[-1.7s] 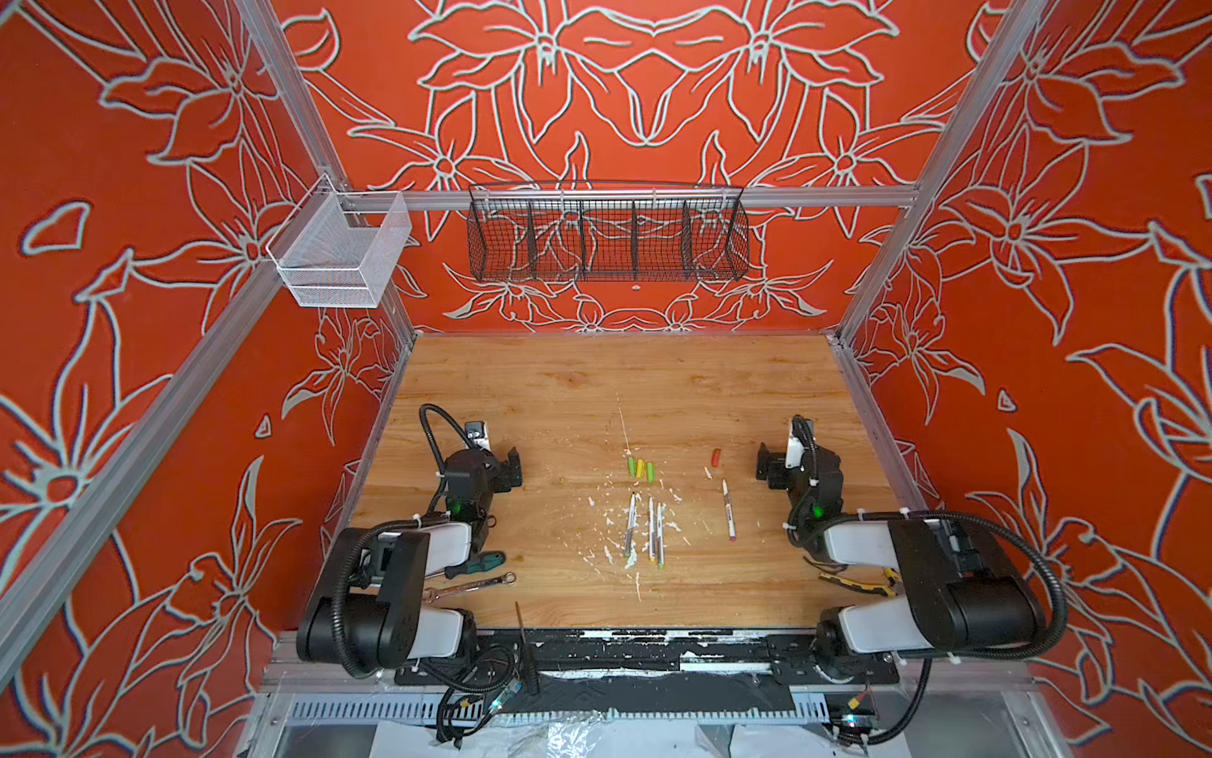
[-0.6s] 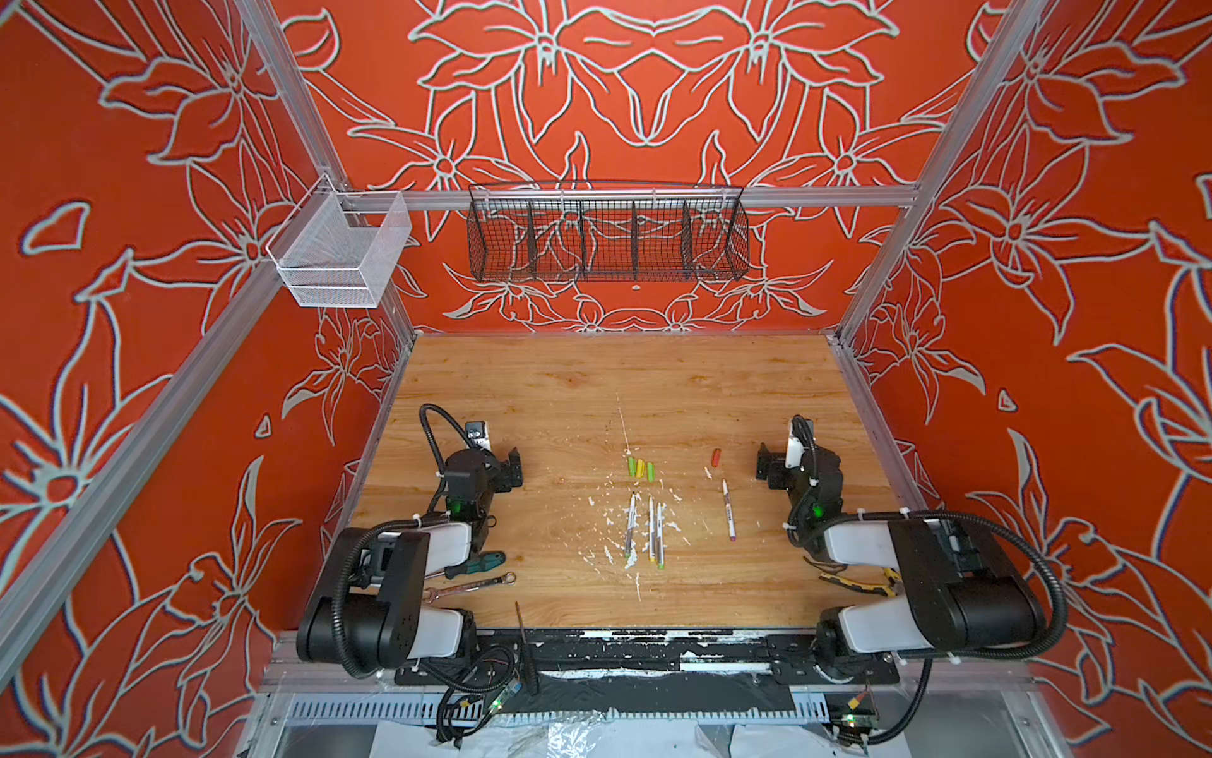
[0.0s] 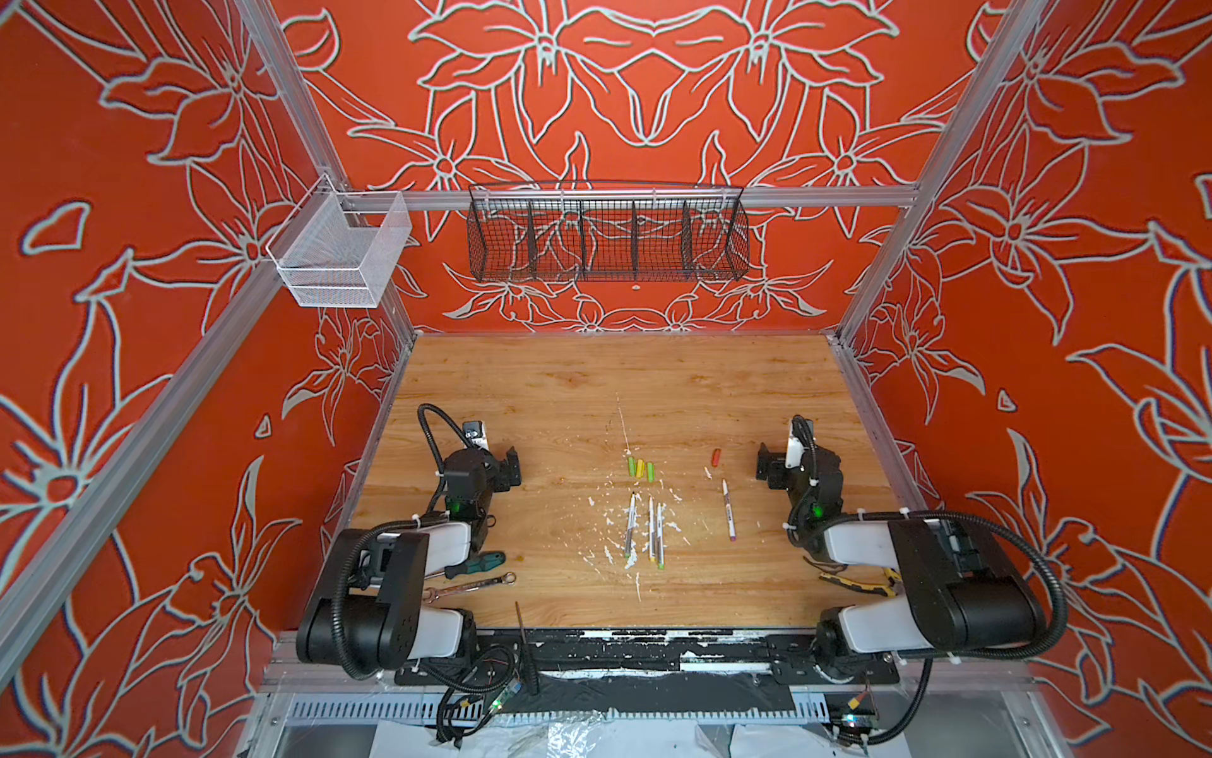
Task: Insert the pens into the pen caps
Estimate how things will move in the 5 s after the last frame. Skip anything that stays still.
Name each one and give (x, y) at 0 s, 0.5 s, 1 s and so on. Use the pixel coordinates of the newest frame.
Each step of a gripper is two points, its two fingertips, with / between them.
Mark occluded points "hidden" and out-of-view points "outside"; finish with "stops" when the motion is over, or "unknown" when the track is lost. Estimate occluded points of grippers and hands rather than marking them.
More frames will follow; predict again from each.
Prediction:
left gripper: (515, 457)/(515, 481) (527, 437)/(526, 462) (540, 417)/(538, 443) (544, 432)/(542, 459) (554, 449)/(551, 478) (564, 459)/(560, 490) (568, 460)/(564, 490) (571, 457)/(567, 487) (573, 457)/(568, 486) (576, 457)/(571, 485) (583, 457)/(578, 485)
right gripper: (761, 451)/(759, 476) (761, 449)/(759, 475) (761, 447)/(759, 474) (751, 421)/(752, 449) (730, 431)/(731, 459) (714, 435)/(716, 460) (712, 430)/(713, 454) (712, 431)/(713, 453) (711, 437)/(713, 457) (713, 443)/(715, 457) (714, 449)/(716, 457)

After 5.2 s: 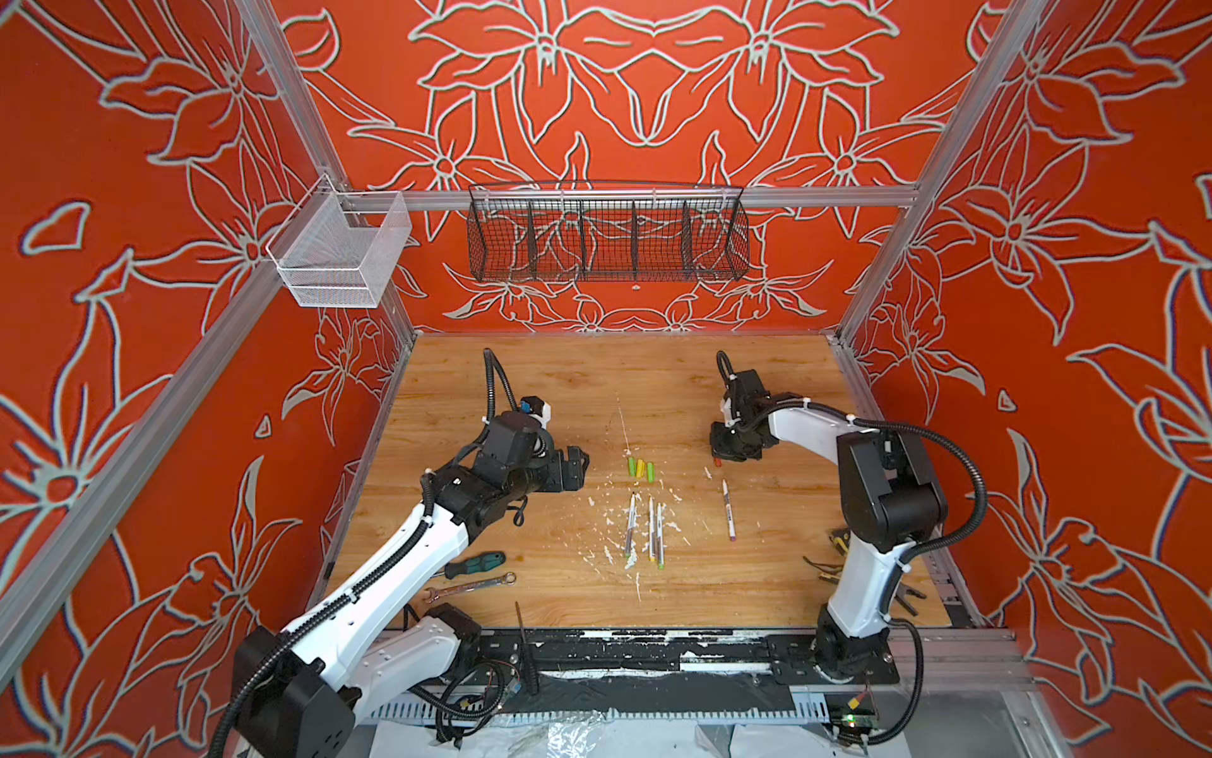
red pen cap: (716, 457) (712, 460) (699, 461) (672, 459) (646, 459) (635, 465) (630, 468) stops
left gripper: (587, 457)/(581, 485) (602, 461)/(594, 489) (617, 469)/(608, 491) (630, 480)/(624, 493) (640, 490)/(636, 496) (638, 483)/(636, 489) (637, 479)/(637, 484) (638, 478)/(638, 483) (636, 478)/(636, 483) (634, 481)/(634, 487) (636, 488)/(636, 494)
right gripper: (714, 451)/(716, 457) (710, 455)/(712, 460) (697, 456)/(699, 461) (670, 453)/(670, 459) (644, 453)/(644, 459) (635, 460)/(635, 465) (629, 463)/(629, 469) stops

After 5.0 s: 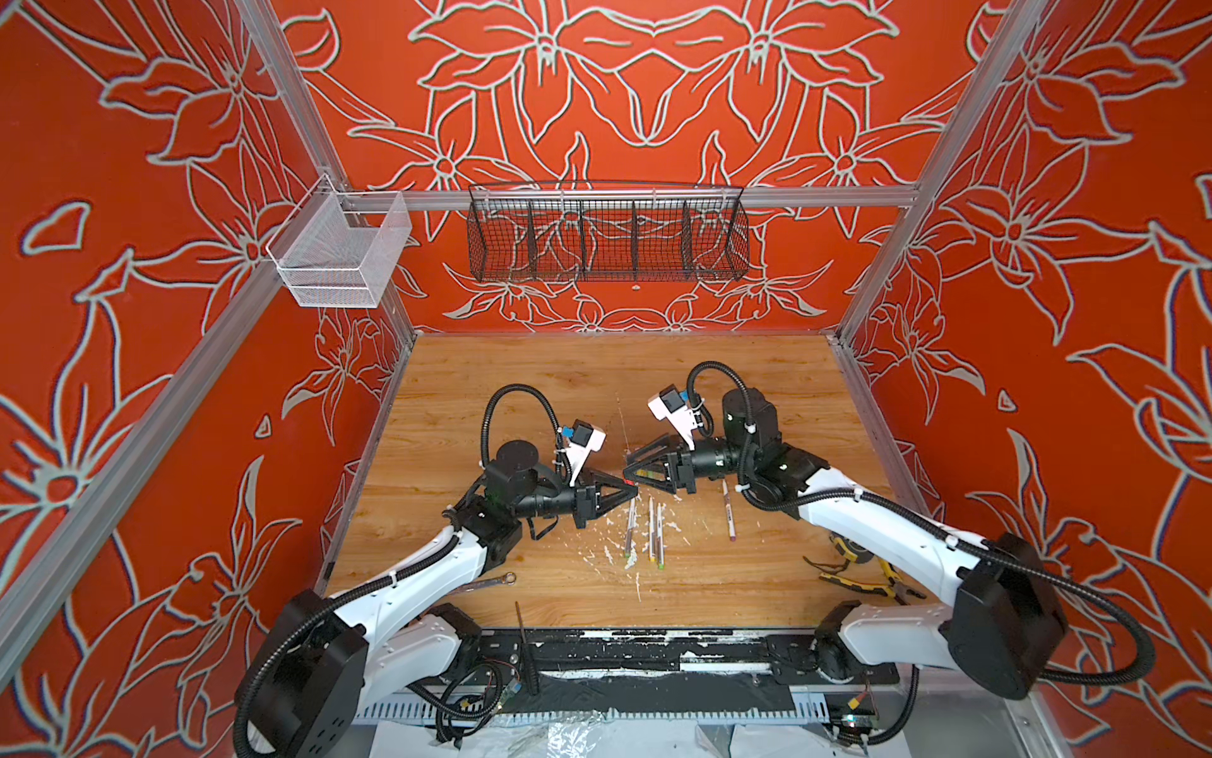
right gripper: (627, 460)/(625, 474) (621, 469)/(621, 477) (619, 472)/(619, 478) (619, 472)/(619, 478) (619, 472)/(619, 478) (619, 472)/(619, 478) (631, 457)/(626, 476) (682, 455)/(681, 469) (712, 484)/(717, 506) (719, 498)/(726, 510) (723, 506)/(729, 510)

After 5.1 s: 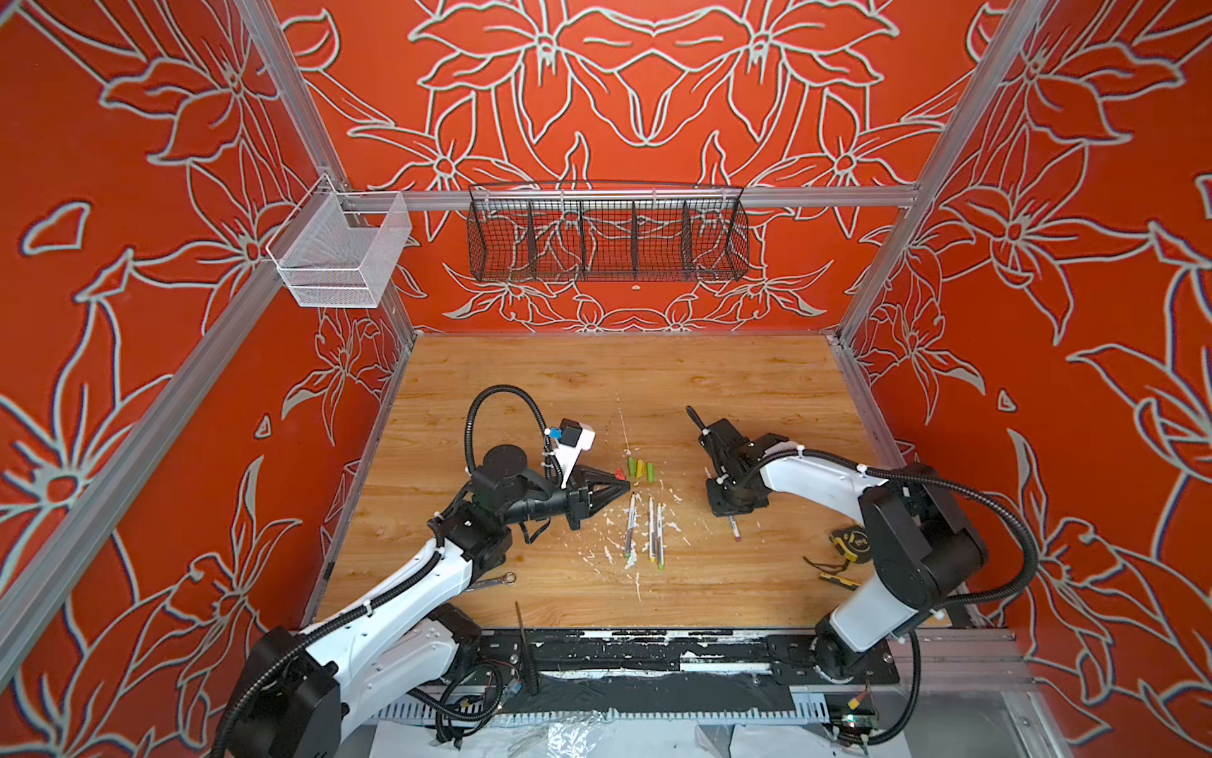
red pen cap: (623, 479) (623, 478) (620, 471) (615, 456) (598, 441) (595, 441) (598, 444) (598, 445) (601, 450) (606, 453) (611, 456)
white pen with red tip: (729, 510) (709, 504) (685, 497) (663, 500) (640, 506) (628, 505) stops
left gripper: (631, 483)/(631, 487) (631, 482)/(631, 486) (628, 473)/(628, 479) (623, 459)/(623, 463) (606, 444)/(606, 449) (602, 443)/(602, 449) (606, 447)/(606, 453) (608, 449)/(608, 455) (611, 452)/(611, 458) stops
right gripper: (723, 506)/(729, 510) (704, 503)/(709, 508) (681, 494)/(684, 500) (659, 498)/(661, 503) (638, 504)/(640, 510) (625, 505)/(627, 510) (621, 502)/(623, 508) (623, 501)/(625, 506) stops

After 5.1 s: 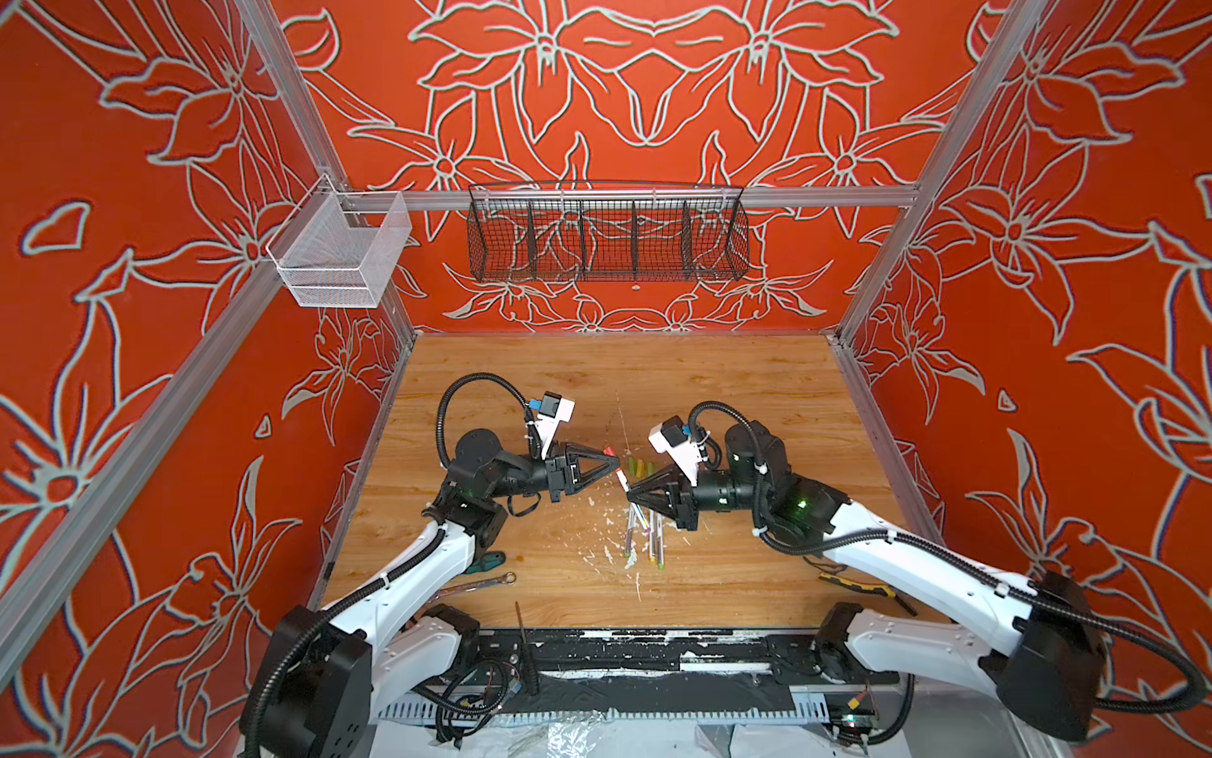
red pen cap: (612, 457) (610, 449) (608, 443) (612, 449) (615, 455) (615, 453) (615, 449) (616, 427) (610, 439) (604, 453) (604, 452)
white pen with red tip: (631, 496) (627, 489) (623, 485) (623, 489) (625, 491) (625, 487) (625, 479) (624, 459) (620, 471) (615, 483) (615, 483)
left gripper: (619, 459)/(619, 464) (617, 451)/(617, 457) (617, 445)/(617, 451) (619, 453)/(619, 459) (623, 457)/(623, 462) (625, 455)/(625, 460) (625, 459)/(625, 466) (612, 459)/(623, 489) (608, 460)/(617, 484) stops
right gripper: (627, 493)/(627, 498) (623, 485)/(623, 491) (617, 481)/(619, 487) (617, 485)/(617, 491) (619, 485)/(621, 491) (621, 483)/(621, 489) (621, 479)/(621, 485) (620, 455)/(620, 460) (616, 468)/(617, 474) (612, 483)/(614, 489) (612, 484)/(613, 490)

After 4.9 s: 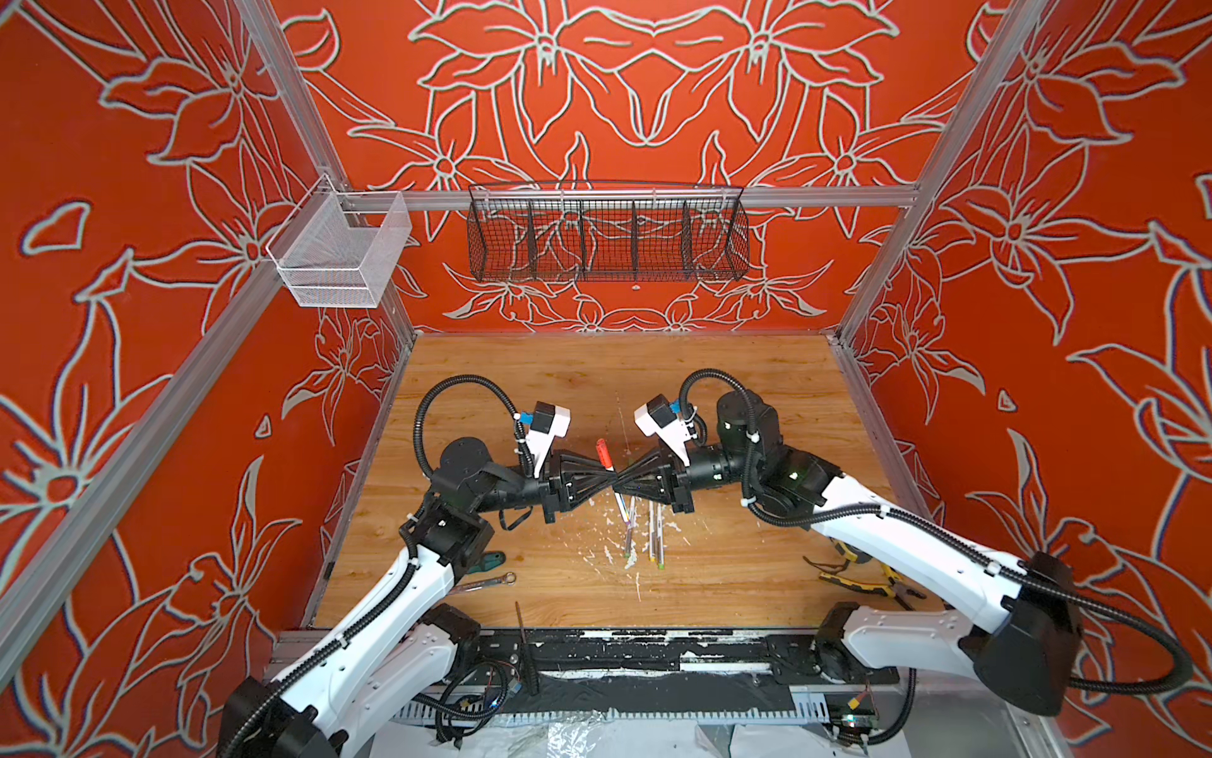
left gripper: (615, 472)/(615, 479) (617, 471)/(617, 477) (614, 467)/(614, 473) (601, 453)/(615, 478) (596, 443)/(612, 471) (602, 450)/(607, 462) (609, 453)/(609, 459) (612, 449)/(612, 455) (615, 441)/(615, 447) (615, 435)/(615, 440) (615, 429)/(615, 435)

